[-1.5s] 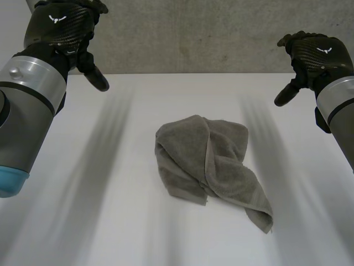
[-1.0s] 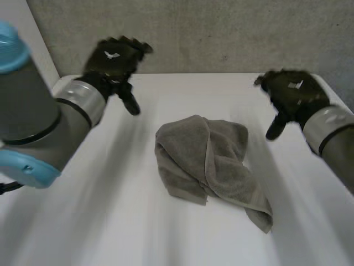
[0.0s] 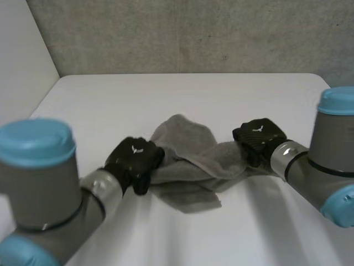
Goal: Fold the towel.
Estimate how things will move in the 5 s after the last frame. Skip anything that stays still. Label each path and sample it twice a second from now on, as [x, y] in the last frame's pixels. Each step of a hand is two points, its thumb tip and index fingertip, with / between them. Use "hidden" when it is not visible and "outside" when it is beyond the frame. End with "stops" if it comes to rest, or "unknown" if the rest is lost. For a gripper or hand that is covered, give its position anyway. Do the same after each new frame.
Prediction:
grey towel: [195, 165] [190, 172] [185, 178] [175, 100] [170, 52] [180, 149] stops
left robot hand: [141, 192]/[161, 154] [141, 185]/[161, 147] [141, 178]/[161, 141] [103, 69]/[112, 53] [84, 30]/[86, 8] [107, 168]/[119, 139] [103, 144]/[115, 109] [103, 144]/[114, 113] [101, 153]/[111, 123] [98, 162]/[109, 132] [96, 163]/[107, 132]
right robot hand: [253, 163]/[236, 137] [258, 178]/[237, 142] [263, 192]/[237, 148] [282, 76]/[265, 55] [286, 30]/[272, 14] [260, 167]/[244, 147] [264, 181]/[240, 137] [255, 197]/[234, 163] [268, 197]/[250, 163] [280, 194]/[264, 161] [267, 202]/[251, 176]

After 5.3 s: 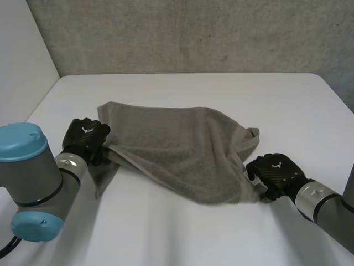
grey towel: [180, 151] [177, 147] [187, 143] [197, 140] [205, 126] [191, 151] [179, 53] [181, 100] [179, 128] [179, 129] [179, 125]
left robot hand: [96, 163]/[107, 132] [99, 165]/[110, 134] [106, 171]/[118, 140] [112, 177]/[124, 145] [94, 148]/[107, 111] [81, 118]/[95, 84] outside [92, 132]/[101, 101] [68, 129]/[82, 94] [64, 125]/[79, 91] [71, 123]/[84, 91]
right robot hand: [266, 198]/[251, 177] [270, 167]/[259, 152] [300, 156]/[293, 141] [331, 148]/[326, 134] [350, 115]/[345, 99] [325, 124]/[310, 115] outside [275, 122]/[262, 103] [304, 119]/[290, 101] [311, 114]/[298, 97] [308, 110]/[295, 91]

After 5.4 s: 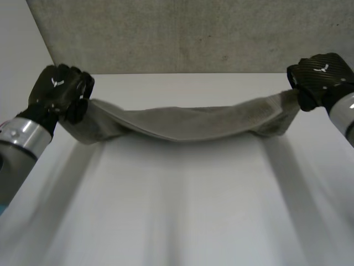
grey towel: [180, 122] [187, 138] [194, 153] [200, 166] [200, 166] [200, 166] [202, 164] [200, 163] [198, 162] [195, 161] [223, 163]
left robot hand: [76, 120]/[88, 91] [85, 132]/[100, 97] [93, 144]/[111, 103] [98, 153]/[118, 106] [91, 154]/[112, 110] [101, 176]/[127, 153] [111, 161]/[124, 141] [102, 150]/[113, 123] [90, 141]/[101, 105] [94, 148]/[107, 108] [95, 148]/[108, 105]
right robot hand: [305, 107]/[293, 87] [305, 120]/[292, 93] [304, 133]/[290, 98] [306, 144]/[290, 102] [308, 152]/[289, 109] [290, 182]/[271, 163] [273, 172]/[251, 141] [277, 168]/[256, 132] [287, 168]/[267, 129] [311, 184]/[296, 160] [326, 127]/[311, 104]

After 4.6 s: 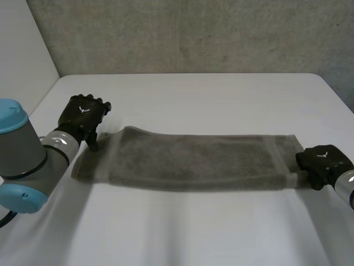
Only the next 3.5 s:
grey towel: [195, 161] [230, 163] [191, 166] [191, 166] [195, 169] [196, 172] [192, 175] [192, 175]
left robot hand: [95, 149]/[108, 109] [95, 148]/[108, 104] [103, 151]/[119, 105] [130, 162]/[152, 114] [124, 152]/[145, 102] [130, 144]/[149, 92] [154, 157]/[171, 108] [170, 182]/[189, 139]
right robot hand: [316, 186]/[301, 166] [329, 112]/[313, 89] [169, 169]/[147, 144] [250, 187]/[226, 151] [231, 175]/[205, 140] [220, 163]/[194, 121] [221, 168]/[201, 119] [223, 186]/[207, 144]

